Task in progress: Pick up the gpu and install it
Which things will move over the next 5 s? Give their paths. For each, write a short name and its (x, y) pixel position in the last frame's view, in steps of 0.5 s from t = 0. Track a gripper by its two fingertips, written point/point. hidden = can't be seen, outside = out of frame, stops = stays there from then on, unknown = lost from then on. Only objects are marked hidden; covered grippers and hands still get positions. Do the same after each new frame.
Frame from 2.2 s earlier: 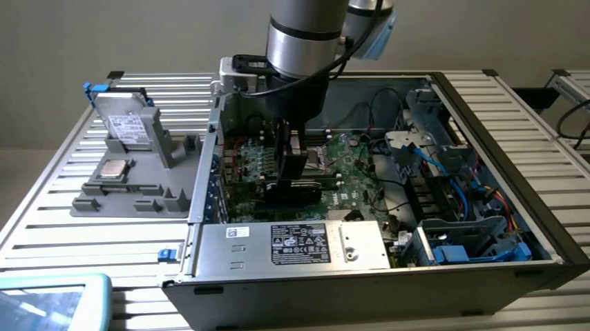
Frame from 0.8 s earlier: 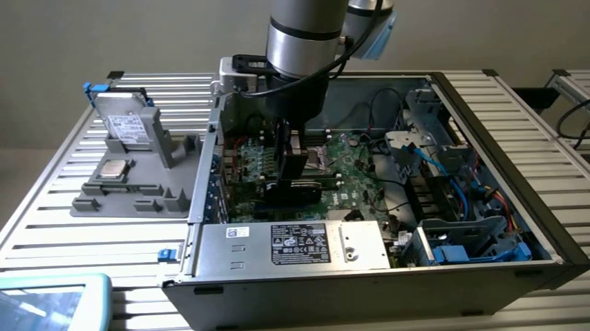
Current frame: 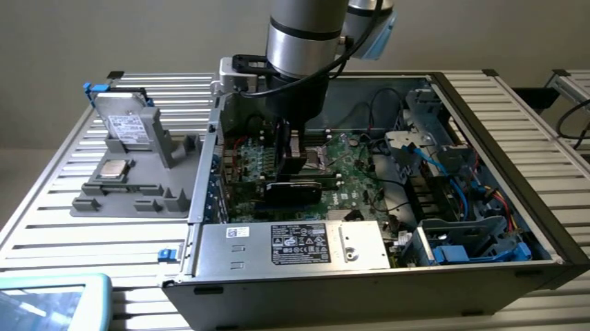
gripper: (280, 166)/(282, 180) (280, 171)/(281, 176) (279, 174)/(279, 175) (278, 176)/(278, 176) (275, 176)/(275, 176) (272, 176)/(272, 176) (272, 178)/(272, 178) stops

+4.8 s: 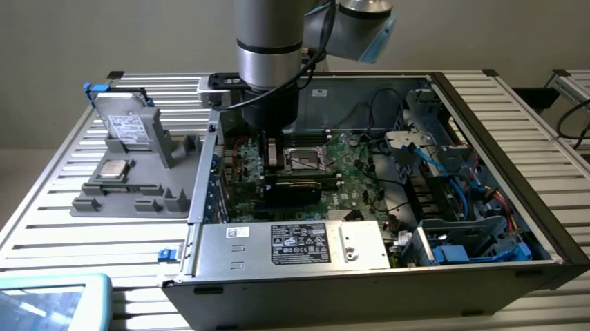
gripper: (270, 180)/(270, 181) (270, 181)/(270, 181) (270, 182)/(270, 182) (270, 182)/(270, 182) (270, 179)/(270, 180) (271, 173)/(271, 173) (278, 174)/(278, 174) (289, 175)/(289, 176) stops

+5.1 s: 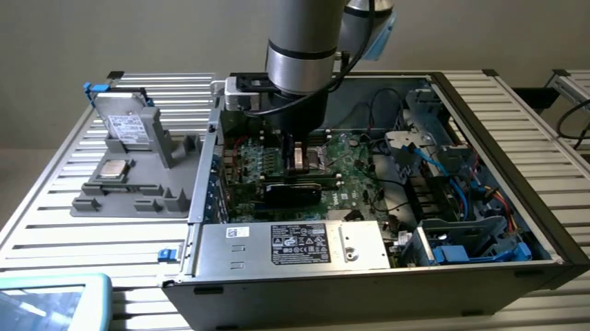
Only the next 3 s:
gripper: (289, 180)/(289, 181) (288, 182)/(288, 182) (287, 184)/(287, 184) (286, 182)/(286, 182) (285, 174)/(285, 174) (285, 165)/(285, 165) (285, 164)/(285, 164)

